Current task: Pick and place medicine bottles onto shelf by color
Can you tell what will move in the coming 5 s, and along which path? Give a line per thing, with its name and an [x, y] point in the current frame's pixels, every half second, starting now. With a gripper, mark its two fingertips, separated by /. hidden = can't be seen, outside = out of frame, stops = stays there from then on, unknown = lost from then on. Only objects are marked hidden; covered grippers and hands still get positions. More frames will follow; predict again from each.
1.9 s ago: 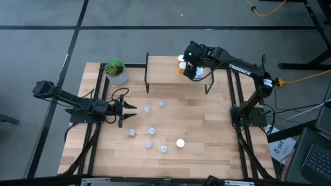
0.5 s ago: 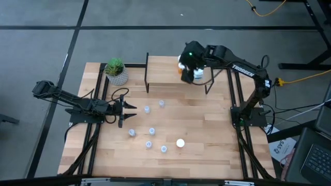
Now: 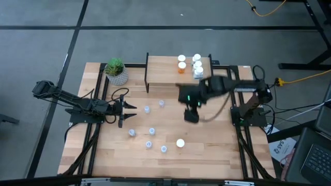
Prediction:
orange bottle with white cap: [180, 143] [180, 143] [180, 143] [180, 143] [180, 143] [178, 144] [177, 143] [177, 143] [176, 138] [175, 129] [180, 103]
robot's right gripper: [184, 114]/[186, 105] [186, 144]/[186, 134] [183, 146]/[182, 136] [182, 147]/[180, 137] [181, 147]/[180, 137] [178, 148]/[177, 139] [177, 147]/[176, 137] [177, 147]/[176, 137] [175, 142]/[175, 135] [172, 133]/[174, 127] [170, 112]/[173, 105]

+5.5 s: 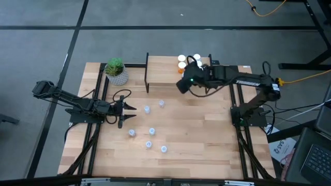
robot's right gripper: [183, 79]/[189, 75] [180, 78]/[187, 75] [179, 77]/[186, 74] [180, 76]/[186, 73] [178, 75]/[185, 72] [178, 75]/[185, 71] [179, 75]/[186, 71] [179, 74]/[186, 71] [179, 74]/[186, 70] [178, 74]/[187, 69] [174, 70]/[184, 67]

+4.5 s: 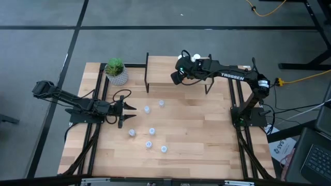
robot's left gripper: [137, 110]/[137, 115] [137, 110]/[136, 115] [137, 109]/[137, 114] [138, 96]/[139, 101] [154, 94]/[155, 99] [160, 97]/[161, 102] [163, 100]/[163, 105] [164, 98]/[165, 103] [164, 95]/[165, 100] [162, 98]/[162, 106] [162, 99]/[162, 106]
robot's right gripper: [178, 74]/[187, 69] [174, 70]/[184, 67] [174, 95]/[180, 86] [192, 110]/[195, 100] [209, 118]/[211, 107] [206, 127]/[206, 117] stops

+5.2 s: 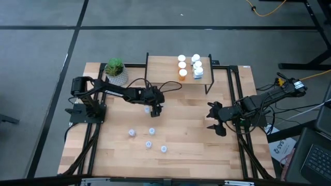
small clear bottle with pale cap: [160, 103] [160, 103] [163, 101] hidden hidden hidden hidden hidden hidden [154, 59] [154, 59]
robot's left gripper: [162, 99]/[163, 106] [162, 99]/[163, 106] [165, 101]/[166, 104] [164, 67]/[165, 71] [155, 52]/[157, 55] [154, 57]/[156, 59] [154, 56]/[157, 60] [156, 51]/[159, 55] [150, 74]/[152, 78] [146, 112]/[147, 118] [151, 135]/[153, 142]

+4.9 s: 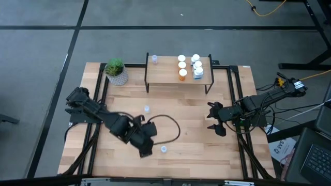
robot's left gripper: [151, 133]/[152, 140] [146, 137]/[149, 144] [148, 138]/[152, 146] [148, 138]/[152, 146] [147, 140]/[151, 148] [148, 140]/[151, 147] [150, 145]/[152, 149] [160, 112]/[161, 117] [158, 70]/[160, 73] [153, 66]/[155, 69] [153, 65]/[155, 68]

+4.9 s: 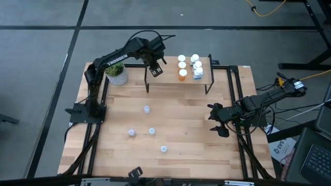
robot's left gripper: [153, 65]/[155, 68] [153, 65]/[155, 68] [153, 66]/[155, 70] [154, 65]/[156, 69] [154, 65]/[157, 70] [153, 65]/[156, 69] [152, 67]/[156, 71] [155, 100]/[156, 106] [137, 124]/[139, 131] [129, 125]/[131, 131] [132, 115]/[134, 121]

